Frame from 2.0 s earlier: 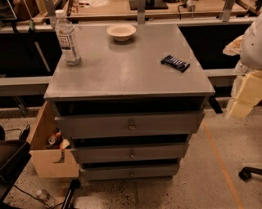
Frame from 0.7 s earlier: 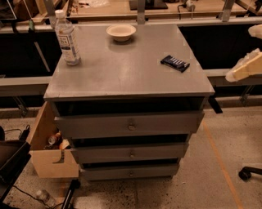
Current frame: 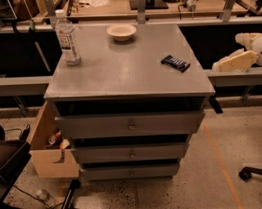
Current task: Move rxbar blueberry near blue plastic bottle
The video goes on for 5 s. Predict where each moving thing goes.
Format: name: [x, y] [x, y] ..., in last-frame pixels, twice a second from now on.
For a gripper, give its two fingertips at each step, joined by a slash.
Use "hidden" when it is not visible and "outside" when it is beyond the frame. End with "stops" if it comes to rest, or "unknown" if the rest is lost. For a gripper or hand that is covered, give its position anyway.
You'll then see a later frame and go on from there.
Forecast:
robot gripper: [214, 67]/[236, 38] [208, 67]/[230, 37] [188, 64]/[209, 36] [178, 64]/[197, 39] [174, 65]/[193, 43] [174, 68]/[190, 48] [174, 74]/[189, 53] [173, 73]/[188, 53] [172, 70]/[185, 54] [175, 64]/[182, 55] [176, 62]/[181, 55]

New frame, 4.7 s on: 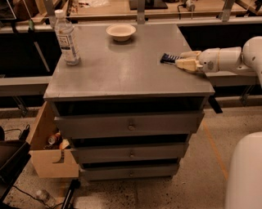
dark blue rxbar blueberry: [175, 60] [175, 60] [174, 50] [172, 33] [171, 19] [164, 11] [148, 11] [126, 15] [107, 33] [92, 54] [76, 76]
robot gripper: [176, 62]/[181, 55] [176, 62]/[181, 55] [175, 51]/[181, 43] [174, 34]/[180, 26] [172, 20]/[179, 11] [166, 11]/[172, 3] [149, 12]/[156, 3] [127, 16]/[133, 5] [109, 34]/[115, 22] [93, 55]/[98, 44] [76, 76]/[81, 65]

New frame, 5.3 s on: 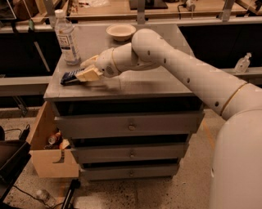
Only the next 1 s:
dark blue rxbar blueberry: [76, 76] [75, 79] [74, 82]
robot gripper: [76, 76]/[81, 65] [75, 80]/[80, 66] [72, 86]/[80, 65]

